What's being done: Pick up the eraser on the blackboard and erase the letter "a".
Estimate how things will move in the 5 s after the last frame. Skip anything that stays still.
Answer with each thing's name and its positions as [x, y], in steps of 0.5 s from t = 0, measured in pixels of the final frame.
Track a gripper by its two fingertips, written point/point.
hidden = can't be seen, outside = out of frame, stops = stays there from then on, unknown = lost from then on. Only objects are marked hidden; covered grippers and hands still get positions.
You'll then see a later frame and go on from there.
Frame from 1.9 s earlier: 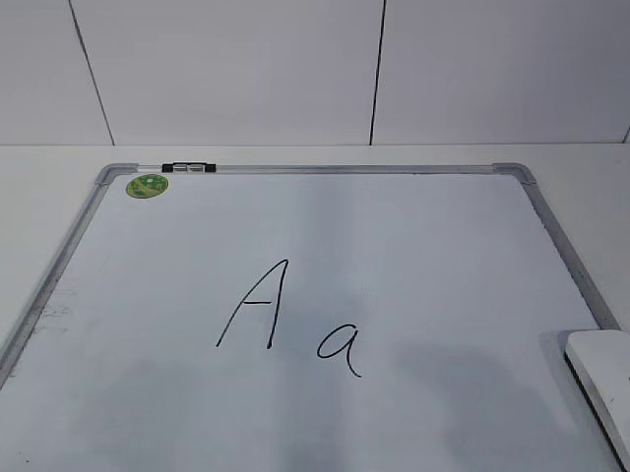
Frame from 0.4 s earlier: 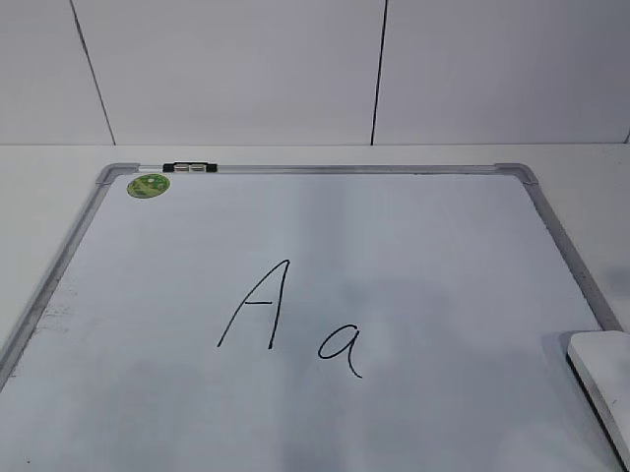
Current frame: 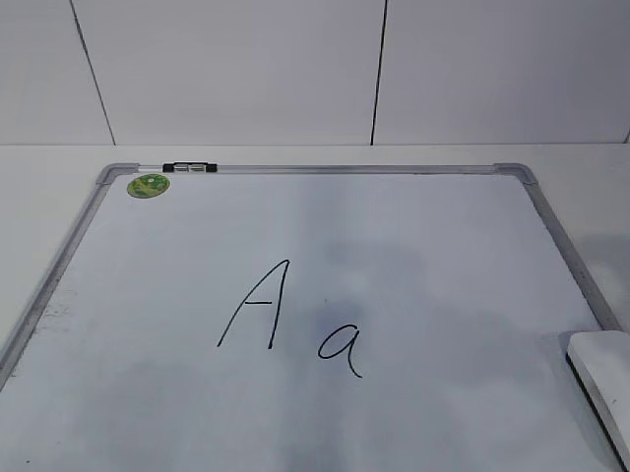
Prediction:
right gripper: outside outside outside outside [620, 408]/[628, 403] [605, 418]/[628, 412] [599, 418]/[628, 412] [593, 419]/[628, 412] [594, 415]/[628, 407] stops

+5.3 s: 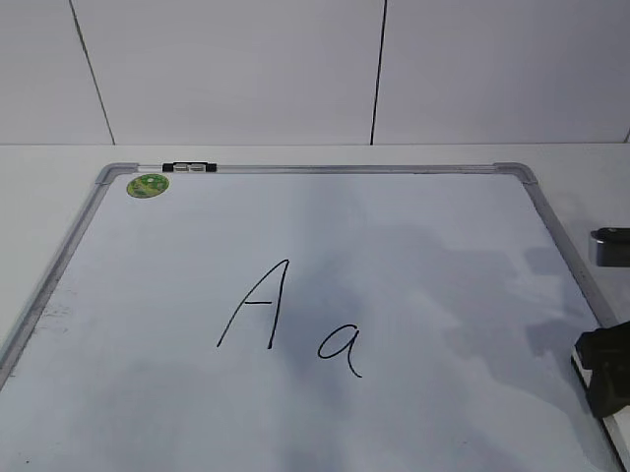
white board eraser: [628, 407] [605, 366] [563, 322] [511, 321] [495, 335] stops
left gripper: outside outside outside outside outside outside outside [15, 271]/[0, 272] [36, 299]/[7, 301] stops
right gripper: [597, 416]/[628, 406] [573, 371]/[628, 360] [527, 325]/[612, 314] [472, 329]/[552, 301] [459, 346]/[535, 313] stops

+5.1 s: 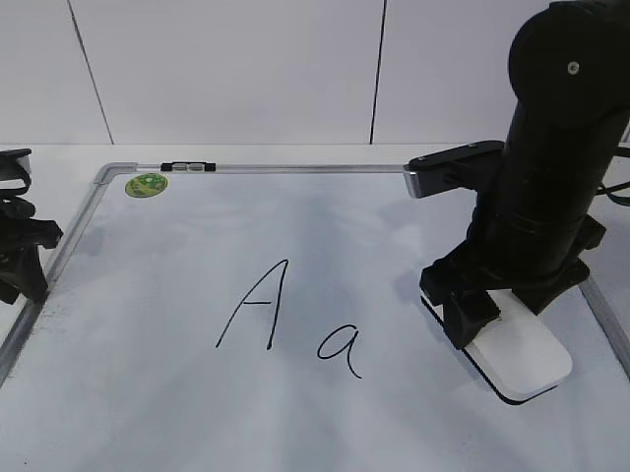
white board eraser: [495, 337] [495, 337] [495, 337] [492, 343] [482, 347] [451, 337] [423, 332] [401, 343] [377, 358] [363, 368] [390, 345]
left gripper: [40, 300]/[11, 303] [41, 301]/[13, 303] [42, 302]/[14, 304] [42, 301]/[21, 303] [42, 301]/[28, 302] stops
right gripper: [460, 348]/[535, 314] [460, 348]/[535, 314] [460, 348]/[535, 314] [457, 354]/[531, 320] [447, 357]/[519, 323] [417, 345]/[484, 314] [389, 340]/[452, 309] [369, 354]/[430, 317] [347, 374]/[409, 331] [334, 389]/[395, 342] [359, 363]/[419, 317]

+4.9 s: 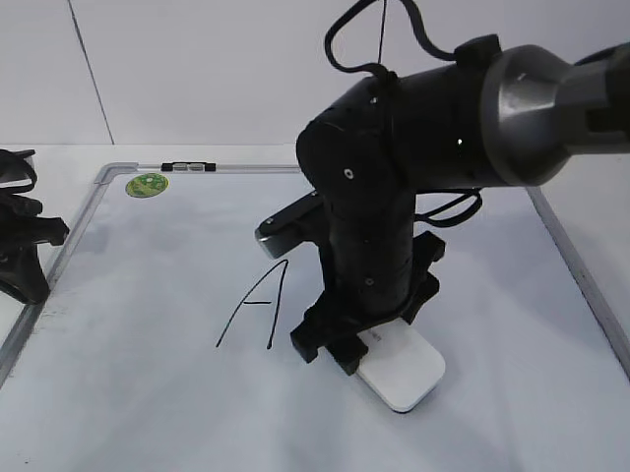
white board eraser: [380, 353] [422, 319] [481, 292] [545, 266] [589, 250] [570, 265] [565, 271] [563, 271] [558, 268] [555, 264] [553, 265]
right gripper: [349, 373]/[409, 324] [388, 333]/[450, 294] [445, 302]/[512, 275] [507, 275]/[579, 259] [550, 256]/[625, 250] [535, 268]/[605, 261] [530, 274]/[601, 267] [527, 275]/[599, 267] [523, 270]/[594, 264] [520, 266]/[589, 260] [520, 264]/[588, 260]

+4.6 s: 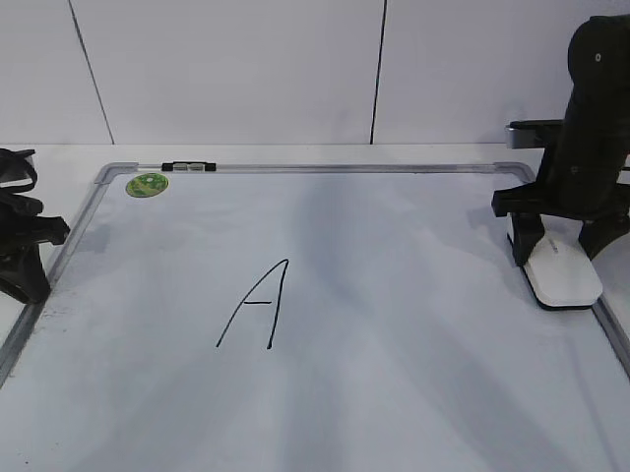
right gripper: [520, 265]/[589, 260] [520, 264]/[588, 260] [520, 263]/[587, 261] [521, 255]/[587, 253] [520, 249]/[586, 247] [517, 244]/[583, 243] [512, 197]/[578, 198] [528, 146]/[587, 149] [565, 91]/[611, 96] [622, 59]/[628, 66] outside

